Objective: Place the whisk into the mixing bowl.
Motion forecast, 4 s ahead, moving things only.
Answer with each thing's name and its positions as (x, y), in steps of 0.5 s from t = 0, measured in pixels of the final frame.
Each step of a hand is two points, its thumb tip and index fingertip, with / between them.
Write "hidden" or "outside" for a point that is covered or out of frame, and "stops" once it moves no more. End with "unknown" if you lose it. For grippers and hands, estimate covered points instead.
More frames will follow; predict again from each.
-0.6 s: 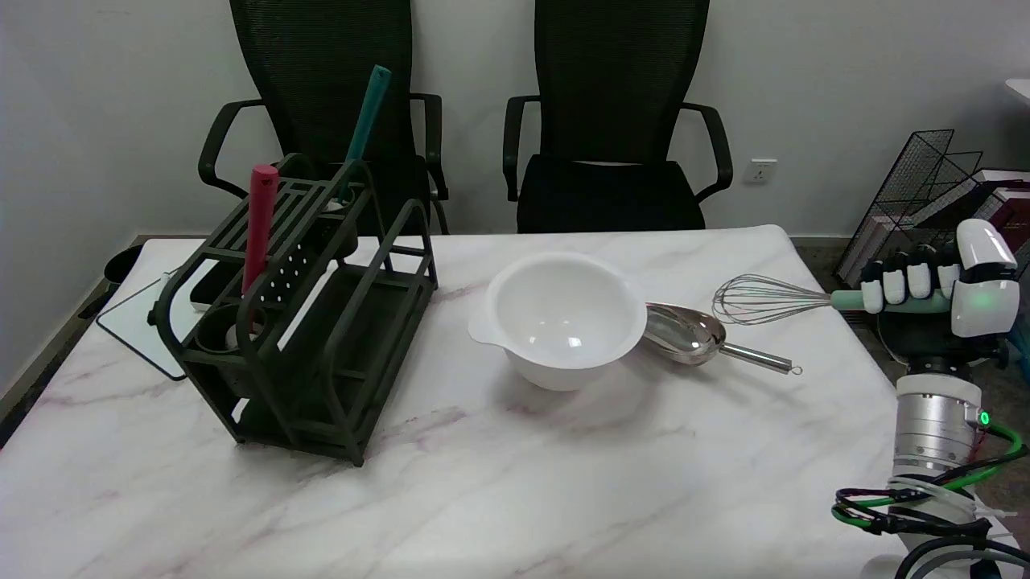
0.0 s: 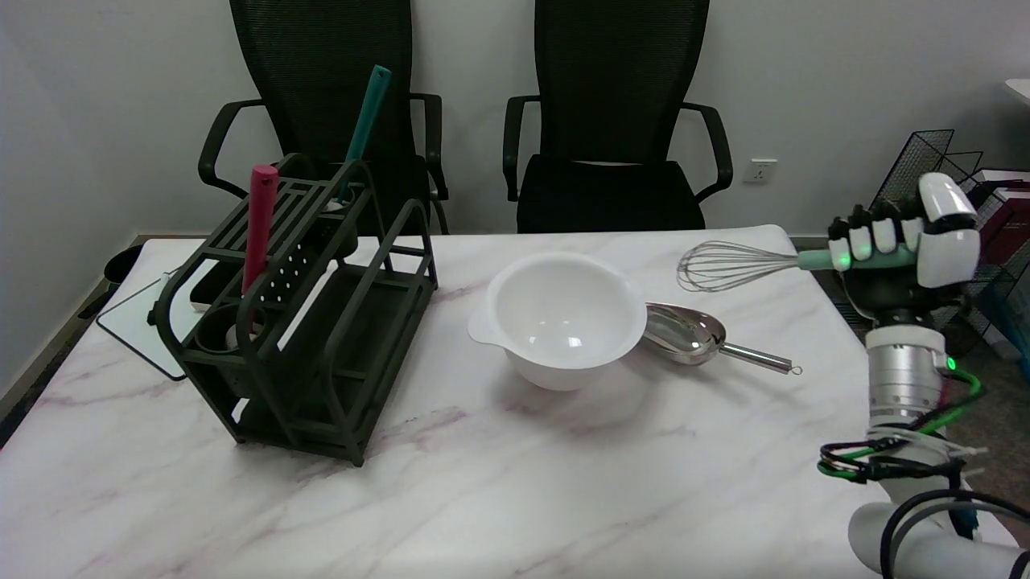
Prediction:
wire whisk with mint-green handle: (797, 262) (720, 237) (644, 212) (624, 228) (623, 246) (621, 271) (618, 290) (612, 301) (615, 304)
right robot hand: (927, 183)/(912, 246) (836, 138)/(834, 199) (745, 93)/(756, 151) (698, 119)/(716, 167) (687, 138)/(706, 182) (681, 164)/(703, 206) (675, 186)/(688, 213) (678, 197)/(651, 173) (713, 175)/(676, 159)

